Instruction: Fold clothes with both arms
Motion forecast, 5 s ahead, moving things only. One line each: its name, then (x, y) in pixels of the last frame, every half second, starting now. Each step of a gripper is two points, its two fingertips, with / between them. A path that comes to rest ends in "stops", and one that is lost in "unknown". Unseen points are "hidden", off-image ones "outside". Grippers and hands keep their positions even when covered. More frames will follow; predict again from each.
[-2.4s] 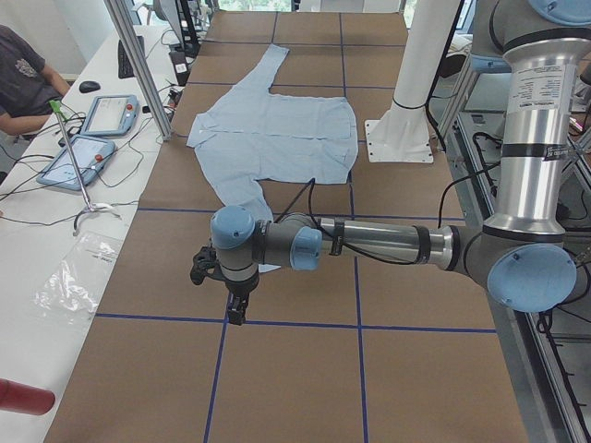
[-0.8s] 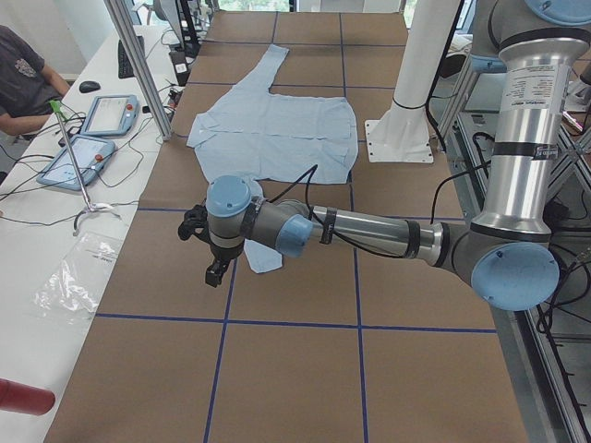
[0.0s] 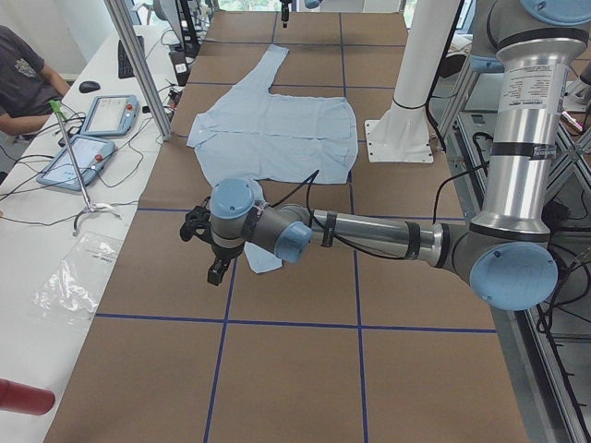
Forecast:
robot's right gripper: (282, 35)/(280, 28) (276, 42)/(273, 35) (276, 44)/(272, 37) (275, 47)/(272, 41) (276, 50)/(273, 44) (275, 50)/(273, 46) (274, 48)/(274, 48) (271, 46)/(271, 46) (269, 39)/(269, 39) (273, 50)/(273, 50) (267, 69)/(267, 69)

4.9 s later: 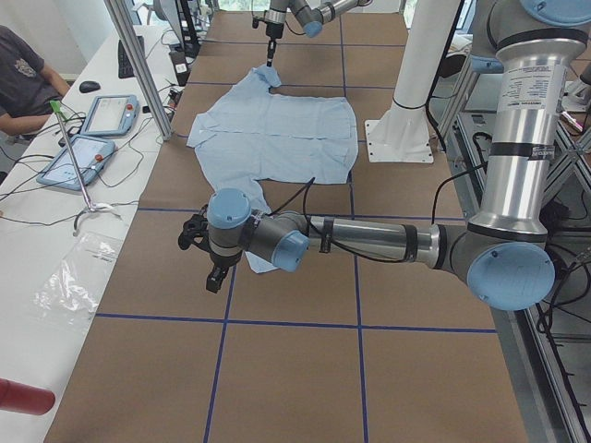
robot's left gripper: (217, 286)/(232, 258) (216, 294)/(231, 266) (217, 299)/(232, 271) (217, 301)/(233, 273) (217, 300)/(232, 272) (216, 300)/(231, 271) (215, 300)/(230, 271) (219, 281)/(227, 252) (248, 261)/(246, 235) (270, 264)/(264, 242) (270, 272)/(264, 254)
robot's right gripper: (270, 67)/(270, 67) (256, 75)/(256, 75) (242, 93)/(242, 93) (237, 111)/(237, 111) (236, 122)/(236, 122) (233, 128)/(233, 127) (231, 133)/(231, 125) (232, 126)/(233, 115) (236, 104)/(238, 93) (241, 94)/(243, 84) (242, 94)/(243, 84)

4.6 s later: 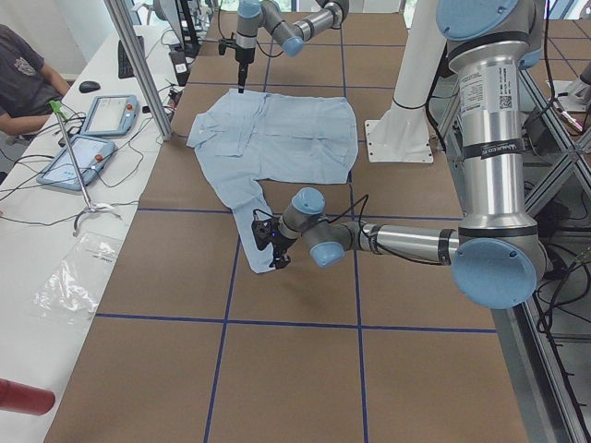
robot's left gripper: (271, 265)/(265, 244) (269, 273)/(263, 255) (261, 277)/(257, 260) (259, 278)/(256, 263) (258, 277)/(255, 263) (259, 276)/(258, 262) (261, 275)/(260, 262) (262, 276)/(260, 264) stops

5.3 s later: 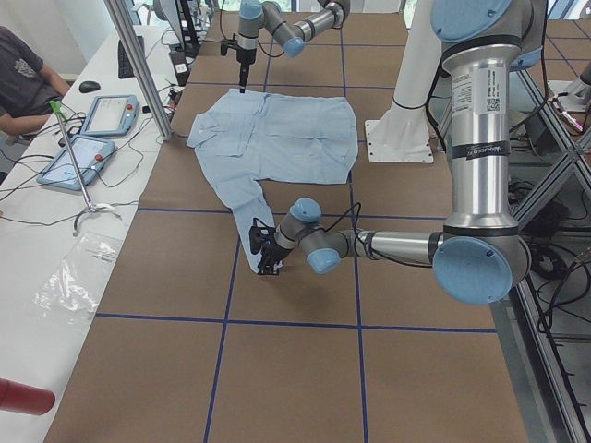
light blue shirt: (270, 150) (270, 150) (270, 150) (270, 150) (270, 149) (271, 147) (272, 144) (273, 141) (273, 138) stops
robot's left gripper: (260, 274)/(260, 268) (260, 274)/(260, 268) (260, 273)/(260, 269) (259, 270)/(259, 270) (258, 250)/(258, 250) (251, 202)/(251, 202) (239, 152)/(239, 152) (236, 114)/(236, 114) (241, 84)/(241, 84) (245, 69)/(245, 69) (249, 77)/(249, 77)
robot's right gripper: (243, 94)/(244, 84) (243, 94)/(245, 84) (243, 94)/(245, 84) (243, 94)/(245, 84) (245, 93)/(246, 83) (251, 83)/(253, 73) (259, 73)/(259, 64) (270, 65)/(269, 55) (274, 63)/(273, 53) stops

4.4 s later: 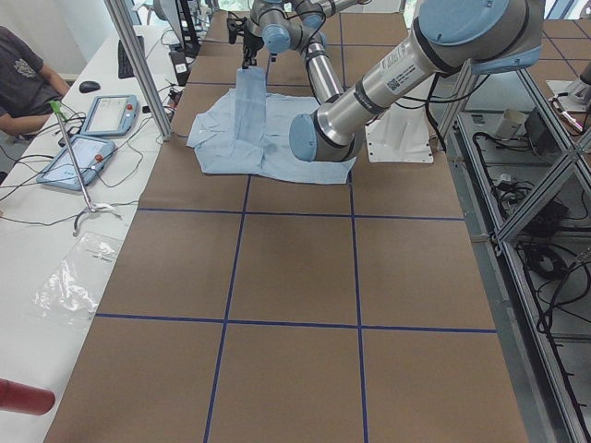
robot's left gripper: (245, 69)/(245, 69) (248, 76)/(248, 76) (254, 92)/(254, 92) (267, 88)/(266, 88) (270, 92)/(269, 77) (272, 110)/(272, 92) (280, 125)/(282, 108) (286, 129)/(289, 111) stops
robot's right gripper: (274, 62)/(273, 53) (274, 63)/(273, 53) (274, 63)/(273, 53) (274, 63)/(273, 53) (274, 63)/(273, 53) (279, 65)/(279, 56) (302, 78)/(302, 69) (327, 96)/(327, 87) (337, 99)/(337, 89) (338, 101)/(340, 92) (338, 102)/(341, 96)

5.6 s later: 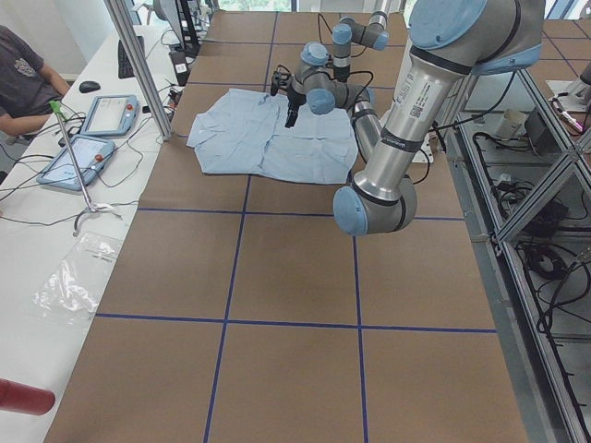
robot's left gripper: (287, 127)/(290, 109) (287, 127)/(290, 108) (287, 127)/(290, 108) (287, 127)/(290, 109) (293, 138)/(296, 120) (317, 165)/(318, 148) (333, 180)/(333, 165) (339, 183)/(338, 171) (341, 184)/(340, 173) stops

